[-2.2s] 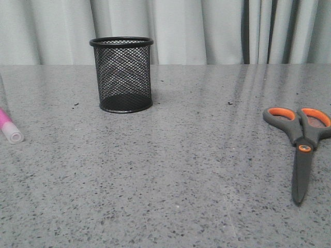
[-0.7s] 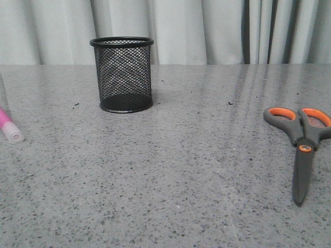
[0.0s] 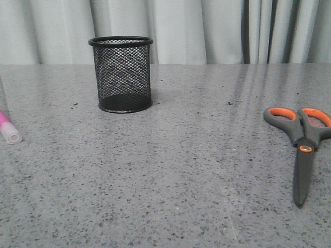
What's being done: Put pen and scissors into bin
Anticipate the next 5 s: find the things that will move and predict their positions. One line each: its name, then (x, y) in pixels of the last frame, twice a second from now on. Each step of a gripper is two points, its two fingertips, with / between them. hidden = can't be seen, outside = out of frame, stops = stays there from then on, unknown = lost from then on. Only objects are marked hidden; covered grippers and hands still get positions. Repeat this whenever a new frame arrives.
pink pen: (5, 121) (5, 121) (5, 121) (4, 121) (2, 118) hidden (122, 4) (127, 17) (127, 49) (124, 64) (124, 64)
robot's left gripper: outside outside outside outside/(5, 104) outside (30, 14)/(35, 11) outside (130, 5)/(134, 3) outside outside outside
robot's right gripper: outside outside outside outside outside outside outside outside outside outside (290, 130)/outside

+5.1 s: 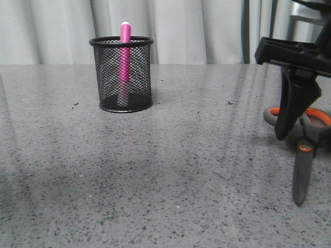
grey and orange scissors: (303, 142) (300, 143) (297, 144) (227, 85) (156, 25) (121, 5) (112, 27) (107, 43) (108, 42) stops
robot's right gripper: (287, 135)/(330, 144) (285, 149)/(330, 157) (300, 159)/outside (303, 129)/(321, 127) outside outside (110, 34)/(120, 32) (94, 28)/(122, 26) outside outside outside

